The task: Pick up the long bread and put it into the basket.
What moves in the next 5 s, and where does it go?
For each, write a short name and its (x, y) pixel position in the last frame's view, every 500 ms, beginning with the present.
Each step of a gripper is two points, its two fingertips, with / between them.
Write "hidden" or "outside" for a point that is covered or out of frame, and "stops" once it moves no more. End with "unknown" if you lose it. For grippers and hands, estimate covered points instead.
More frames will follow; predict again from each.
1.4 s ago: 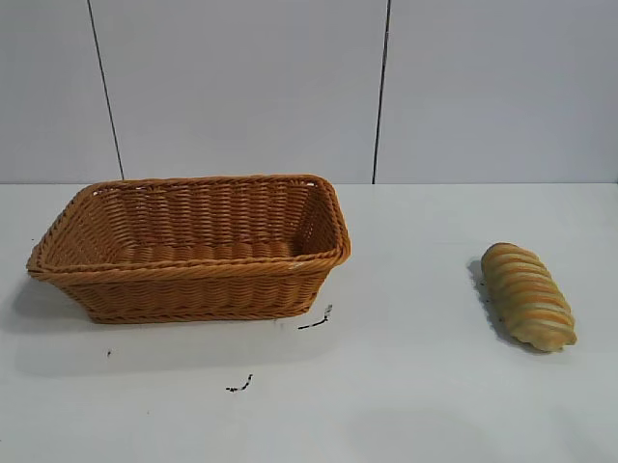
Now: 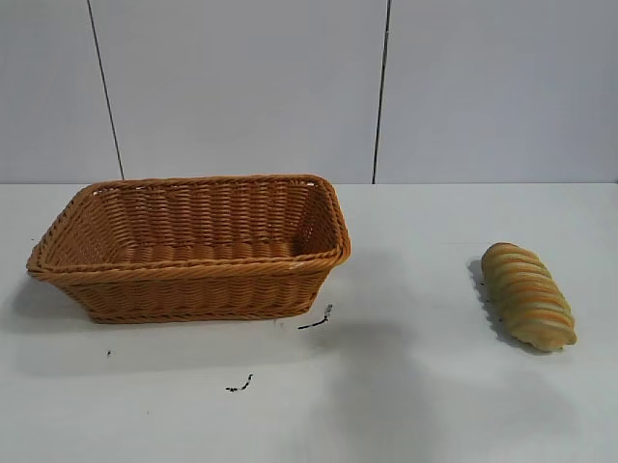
long ridged bread: (528, 296) (528, 296) (528, 296) (528, 296) (528, 296) (534, 279) (539, 189) (476, 100) (354, 74) (213, 96) (189, 162)
black robot gripper: outside (525, 219)/(616, 213) (496, 269)/(588, 270) (482, 290)/(572, 293) (483, 296)/(566, 300) (503, 283)/(557, 281) (519, 193)/(551, 186) (458, 107)/(489, 99) (340, 86)/(365, 75) (207, 114)/(225, 97) (191, 183)/(202, 165)

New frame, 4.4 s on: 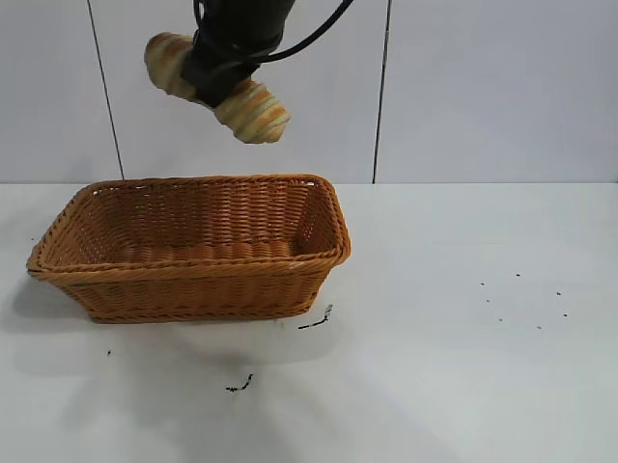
long ridged bread: (216, 88) (192, 154) (177, 198) (165, 236) (168, 240) stops
black robot gripper: (209, 106)/(228, 89) (193, 174)/(205, 157) (180, 210)/(198, 192) (167, 234)/(197, 214) (160, 152)/(229, 131) (256, 110)/(334, 98) (404, 104)/(480, 100) (474, 86)/(559, 85) (491, 68)/(581, 68) outside outside

